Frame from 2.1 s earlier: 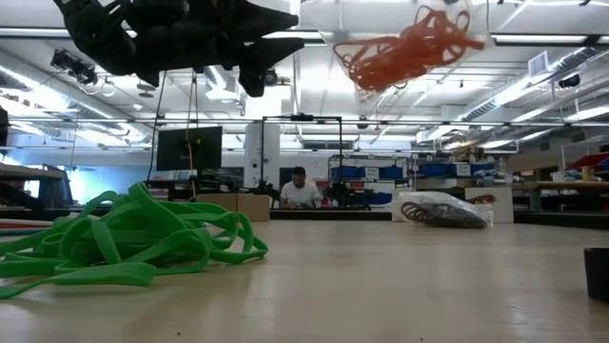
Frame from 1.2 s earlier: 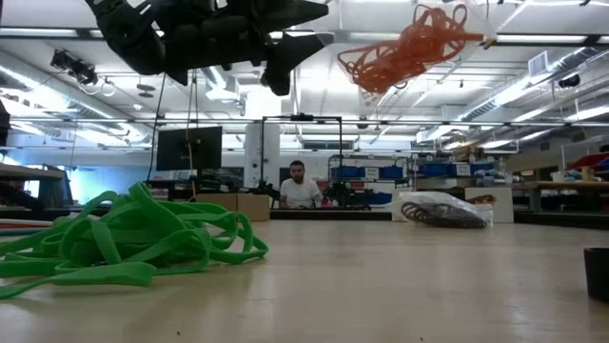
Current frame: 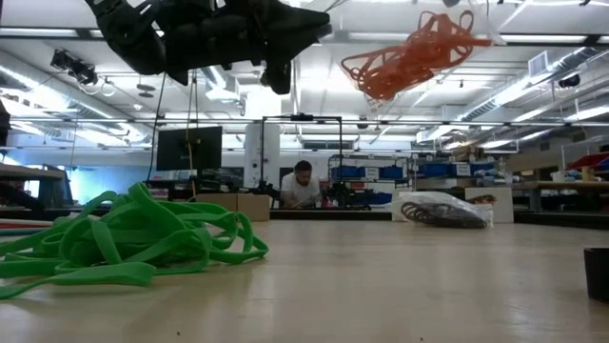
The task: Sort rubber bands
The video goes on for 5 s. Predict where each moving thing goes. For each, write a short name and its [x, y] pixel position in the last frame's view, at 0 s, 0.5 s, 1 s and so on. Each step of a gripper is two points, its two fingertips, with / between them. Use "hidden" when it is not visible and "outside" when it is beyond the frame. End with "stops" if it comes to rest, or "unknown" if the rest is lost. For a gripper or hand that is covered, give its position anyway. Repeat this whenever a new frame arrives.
clear bag of orange rubber bands: [411, 38] [419, 42] [414, 39] [393, 74] [362, 131] [344, 138] [344, 148] [348, 146] [352, 143] [351, 143] [344, 150]
robot's left gripper: [330, 26]/[328, 17] [328, 26]/[326, 17] [327, 24]/[325, 18] [325, 18]/[325, 17] [323, 60]/[323, 60] [302, 78]/[302, 78] [303, 89]/[303, 89] [305, 88]/[305, 88] [307, 84]/[307, 84] [306, 84]/[306, 84] [298, 93]/[298, 93]
robot's right gripper: outside outside outside outside outside [339, 46]/[341, 64] [309, 52]/[311, 68] [307, 81]/[309, 91] [315, 92]/[315, 94] [326, 95]/[326, 95] [373, 120]/[373, 120]

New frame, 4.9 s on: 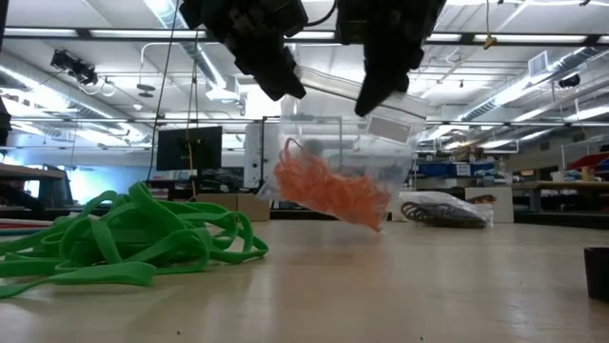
clear bag of orange rubber bands: [344, 150] [340, 150] [366, 157] [404, 168] [414, 179] [418, 183] [418, 183] [417, 193] [415, 209] stops
clear bag of dark rubber bands: [443, 211] [443, 211] [446, 211] [453, 211] [465, 211] [470, 211] stops
empty clear zip bag: hidden hidden hidden hidden hidden hidden hidden hidden hidden [198, 138] [242, 101]
robot's left gripper: [299, 92]/[299, 92] [296, 94]/[296, 94] [332, 73]/[332, 73] [372, 150]/[373, 150] [358, 144]/[369, 146] [268, 163]/[270, 165] [203, 191]/[207, 187] [166, 232]/[171, 232] [191, 210]/[191, 210] [248, 112]/[248, 112] [282, 75]/[282, 75]
robot's right gripper: [362, 114]/[362, 114] [418, 127]/[418, 127] [487, 99]/[487, 99] [532, 109]/[532, 109] [529, 123]/[529, 123] [510, 122]/[510, 122] [446, 159]/[446, 159] [410, 171]/[410, 171] [385, 157]/[385, 157] [353, 66]/[354, 72] [333, 38]/[334, 60]

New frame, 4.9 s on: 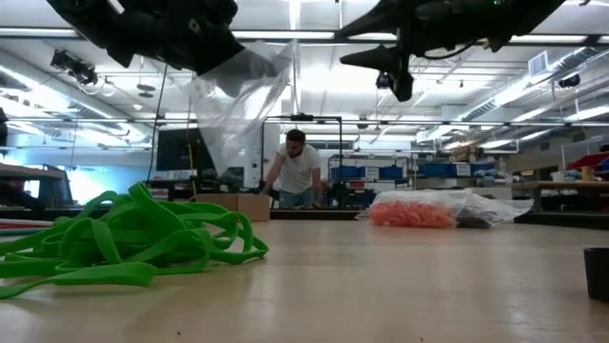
empty clear zip bag: [238, 99] [257, 107] [256, 103] [262, 110] [271, 123] [266, 113] [281, 138] [300, 171] stops
robot's left gripper: [277, 70]/[277, 70] [296, 77]/[296, 77] [296, 77]/[296, 77] [298, 68]/[298, 68] [296, 76]/[296, 76] [296, 77]/[296, 77] [294, 79]/[294, 78] [295, 77]/[294, 77] [308, 83]/[302, 85] [322, 100]/[309, 101] [320, 119]/[311, 122]
robot's right gripper: [340, 35]/[341, 58] [301, 53]/[303, 72] [302, 62]/[302, 66] [303, 63]/[303, 66] [303, 61]/[304, 68] [305, 72]/[305, 72] [312, 96]/[312, 96] [322, 112]/[322, 112] [321, 104]/[321, 104] stops

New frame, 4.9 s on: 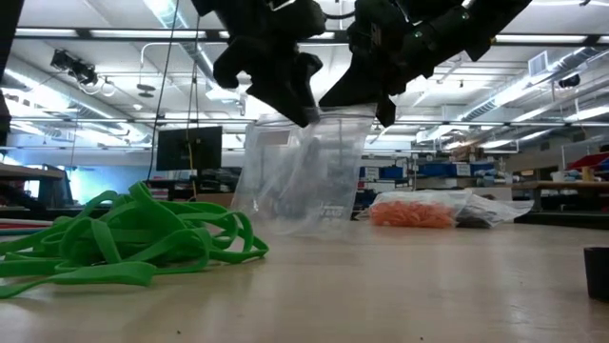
empty clear zip bag: [303, 171] [303, 175] [304, 223] [312, 232] [312, 232] [319, 232] [323, 232] [325, 230] [327, 224] [333, 217] [338, 213]
robot's left gripper: [316, 123]/[306, 125] [320, 116]/[312, 119] [318, 116]/[309, 119] [275, 146]/[268, 143] [265, 192]/[262, 191] [244, 241]/[243, 241] [258, 246]/[257, 246] [257, 247]/[257, 247] [262, 245]/[262, 245] [254, 251]/[254, 251] [271, 240]/[270, 240]
robot's right gripper: [321, 105]/[321, 105] [324, 111]/[324, 111] [324, 110]/[324, 110] [349, 141]/[350, 144] [330, 169]/[333, 182] [304, 195]/[307, 209] [308, 210]/[312, 222] [313, 217]/[317, 226] [315, 211]/[317, 224] [330, 192]/[330, 205] [349, 196]/[349, 208]

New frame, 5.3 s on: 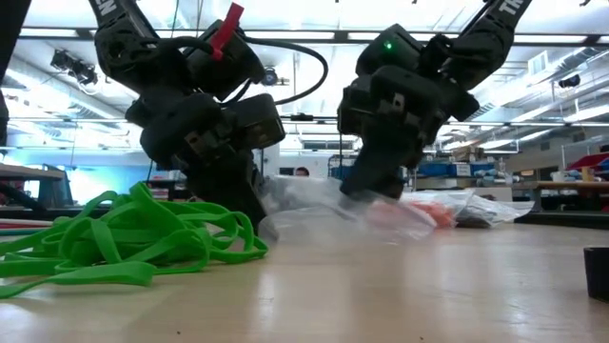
empty clear zip bag: [337, 212] [330, 203] [340, 206] [351, 209] [357, 211] [350, 213] [348, 215] [348, 209] [354, 218] [368, 200] [378, 136]
robot's left gripper: [268, 242]/[268, 242] [268, 239]/[268, 238] [277, 230]/[277, 230] [286, 231]/[286, 231] [312, 205]/[312, 205] [316, 227]/[316, 226] [327, 243]/[327, 242] [327, 242]/[328, 242] [345, 194]/[345, 194] [357, 126]/[353, 121] [358, 62]/[348, 48]
robot's right gripper: [343, 191]/[343, 203] [321, 168]/[321, 180] [363, 192]/[361, 203] [345, 185]/[344, 196] [369, 217]/[368, 223] [357, 217]/[357, 218] [371, 236]/[370, 241] [376, 232]/[376, 236] [375, 225]/[375, 225] [407, 203]/[407, 203] [396, 98]/[396, 98]

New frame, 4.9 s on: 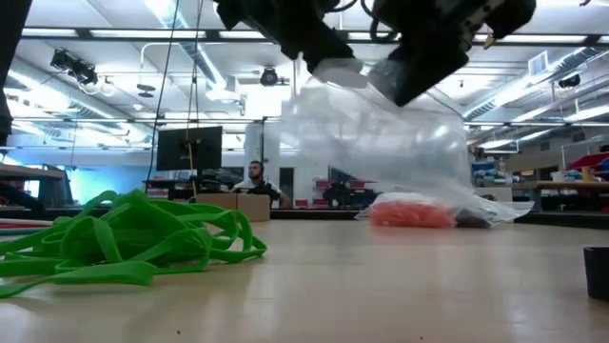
empty clear zip bag: [379, 136] [371, 136] [381, 151] [380, 150] [368, 148] [356, 146] [348, 144] [359, 140] [367, 135] [367, 149] [344, 154]
robot's left gripper: [359, 67]/[349, 54] [356, 56]/[345, 37] [347, 93]/[338, 88] [334, 122]/[332, 122] [324, 127]/[324, 127] [337, 101]/[337, 101] [334, 96]/[322, 91] [355, 57]/[345, 52] [290, 89]/[282, 91] [290, 175]/[292, 177] [339, 166]/[342, 164]
robot's right gripper: [398, 102]/[398, 102] [381, 101]/[381, 101] [372, 98]/[372, 98] [370, 101]/[370, 101] [403, 115]/[401, 116] [411, 127]/[411, 127] [385, 108]/[385, 108] [405, 126]/[405, 126] [424, 109]/[424, 109] [431, 133]/[431, 133] [371, 123]/[371, 123]

